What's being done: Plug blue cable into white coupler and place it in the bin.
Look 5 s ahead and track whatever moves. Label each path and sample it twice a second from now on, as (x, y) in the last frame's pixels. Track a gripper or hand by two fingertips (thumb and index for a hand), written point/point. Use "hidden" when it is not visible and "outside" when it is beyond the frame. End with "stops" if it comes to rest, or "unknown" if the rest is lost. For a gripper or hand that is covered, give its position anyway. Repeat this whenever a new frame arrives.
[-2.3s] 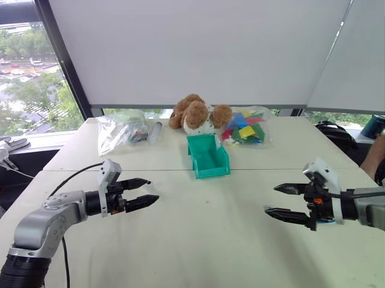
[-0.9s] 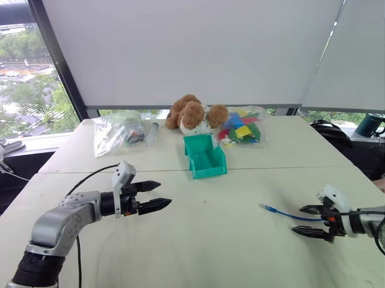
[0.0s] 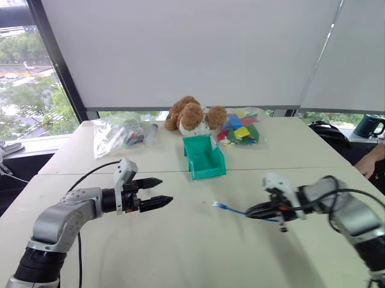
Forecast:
blue cable: (247, 213) (220, 225) (222, 226) (224, 220) (228, 206) (237, 185) (236, 181) (242, 169) (247, 158) (241, 153) (234, 153)
white coupler: (146, 188) hidden (150, 187) (150, 187) (150, 187) hidden hidden hidden (144, 187) (144, 187) (154, 191)
left gripper: (163, 181)/(173, 198) (172, 198)/(178, 222) (185, 207)/(186, 236) (191, 211)/(191, 227) (197, 205)/(198, 210) (205, 188)/(205, 193) (205, 188)/(205, 193) (183, 180)/(188, 194) (156, 171)/(167, 190) (143, 177)/(157, 190) (151, 183)/(165, 193)
right gripper: (245, 212)/(245, 216) (218, 218)/(220, 231) (225, 206)/(226, 233) (234, 203)/(229, 230) (237, 203)/(225, 221) (207, 185)/(204, 188) (206, 184)/(204, 187) (208, 177)/(207, 180) (211, 172)/(209, 175) (204, 169)/(203, 172) (202, 172)/(201, 176)
human hand: (365, 178)/(356, 171) (365, 177)/(356, 171) (371, 178)/(363, 174) outside outside outside outside outside (377, 166)/(369, 166) (372, 173)/(366, 171) (365, 175)/(356, 170)

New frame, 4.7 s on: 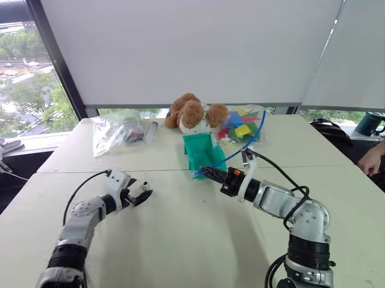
blue cable: (239, 151) (230, 156) (220, 162) (211, 167) (206, 170) (200, 184) (209, 188) (196, 191) (182, 195) (185, 174) (195, 134)
white coupler: (144, 187) (164, 194) (188, 203) (203, 208) (203, 208) (202, 208) (203, 208) (199, 211) (195, 215) (194, 199) (195, 172)
left gripper: (137, 179)/(153, 190) (163, 189)/(174, 197) (193, 202)/(197, 209) (211, 209)/(211, 217) (211, 209)/(211, 216) (209, 209)/(211, 217) (211, 209)/(211, 217) (207, 212)/(208, 219) (202, 216)/(203, 223) (192, 210)/(195, 220) (177, 198)/(183, 213)
right gripper: (202, 167)/(200, 171) (203, 176)/(202, 180) (205, 186)/(204, 190) (204, 194)/(204, 198) (202, 197)/(202, 201) (199, 199)/(201, 203) (203, 200)/(204, 205) (197, 203)/(199, 207) (191, 206)/(193, 210) (191, 190)/(193, 194) (195, 161)/(196, 164)

